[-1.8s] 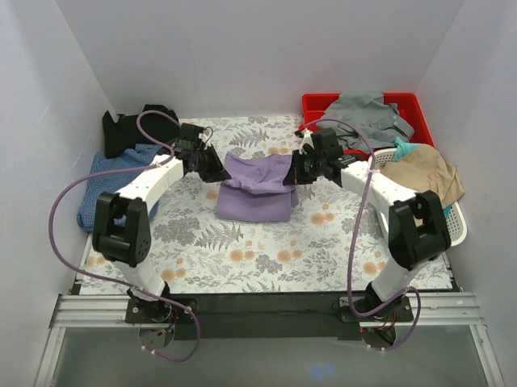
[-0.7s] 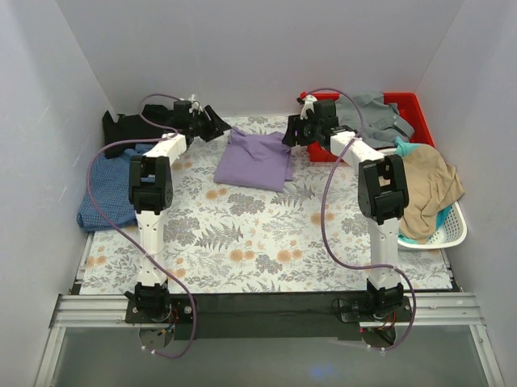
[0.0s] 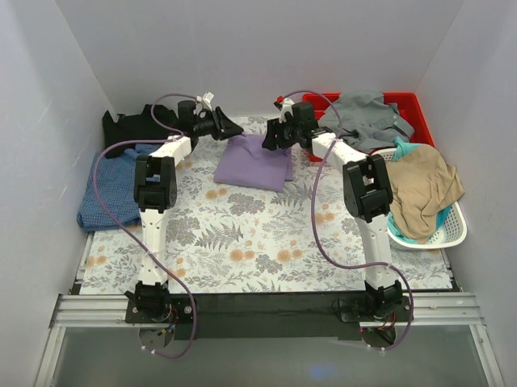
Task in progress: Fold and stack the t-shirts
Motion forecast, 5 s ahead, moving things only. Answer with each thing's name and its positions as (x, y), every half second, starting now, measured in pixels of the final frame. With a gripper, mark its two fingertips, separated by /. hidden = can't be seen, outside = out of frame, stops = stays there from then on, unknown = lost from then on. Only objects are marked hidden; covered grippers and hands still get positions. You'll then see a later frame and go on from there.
purple t-shirt: (255, 160) (255, 160) (255, 160) (255, 160) (255, 160) (255, 161) (252, 174) (254, 194) (254, 203) stops
robot's left gripper: (241, 132)/(243, 129) (242, 128)/(245, 125) (231, 126)/(238, 122) (220, 140)/(230, 137) (217, 157)/(227, 152) (219, 157)/(228, 152) (223, 175)/(230, 170) (229, 212)/(237, 207) (220, 211)/(230, 205) (219, 206)/(229, 201) (218, 207)/(228, 202)
robot's right gripper: (263, 145)/(274, 141) (265, 138)/(278, 135) (272, 124)/(286, 118) (277, 153)/(292, 149) (278, 173)/(293, 170) (276, 172)/(284, 171) (272, 191)/(272, 191) (276, 202)/(285, 203) (286, 206)/(302, 206) (277, 218)/(285, 217) (273, 210)/(287, 208)

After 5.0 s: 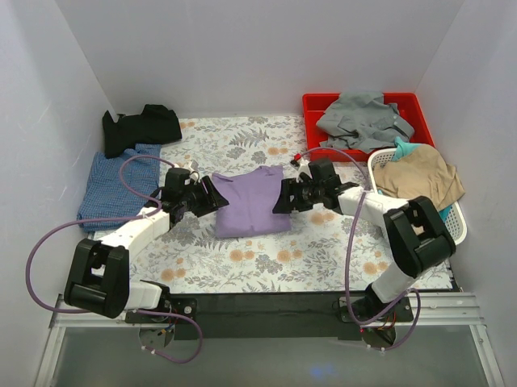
purple t-shirt: (252, 203) (252, 204) (252, 204) (252, 204) (252, 204) (252, 204) (251, 202) (250, 192) (251, 190) (251, 190) (255, 189)
robot's left gripper: (218, 207)/(228, 202) (213, 178)/(225, 173) (214, 185)/(226, 180) (214, 191)/(226, 185) (212, 193)/(223, 188) (217, 190)/(223, 187) (219, 180)/(220, 180) (216, 168)/(217, 168) (200, 171)/(214, 164) (207, 193)/(223, 184) (223, 195)/(237, 184)
robot's right gripper: (273, 210)/(287, 208) (275, 185)/(292, 180) (274, 183)/(289, 179) (272, 185)/(283, 182) (271, 186)/(281, 184) (273, 185)/(278, 183) (276, 181)/(276, 181) (273, 162)/(273, 162) (268, 163)/(283, 159) (279, 166)/(296, 159) (285, 185)/(302, 180)

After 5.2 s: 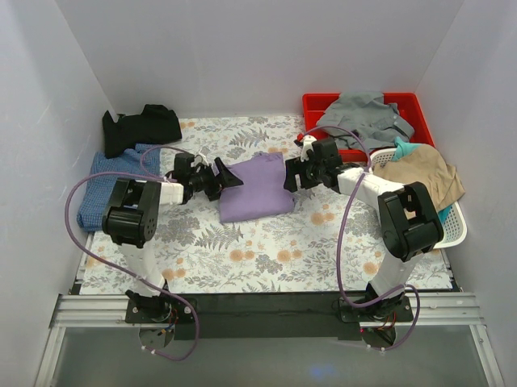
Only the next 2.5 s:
purple t-shirt: (257, 188) (276, 174) (223, 102) (156, 118) (150, 124) (149, 124)
robot's left gripper: (231, 193)/(243, 183) (256, 172)/(257, 171) (216, 91)/(218, 91) (137, 98)/(138, 97) (115, 117)/(127, 114) (88, 100)/(113, 93)
robot's right gripper: (285, 186)/(302, 180) (286, 193)/(303, 187) (286, 197)/(302, 191) (281, 196)/(296, 191) stops

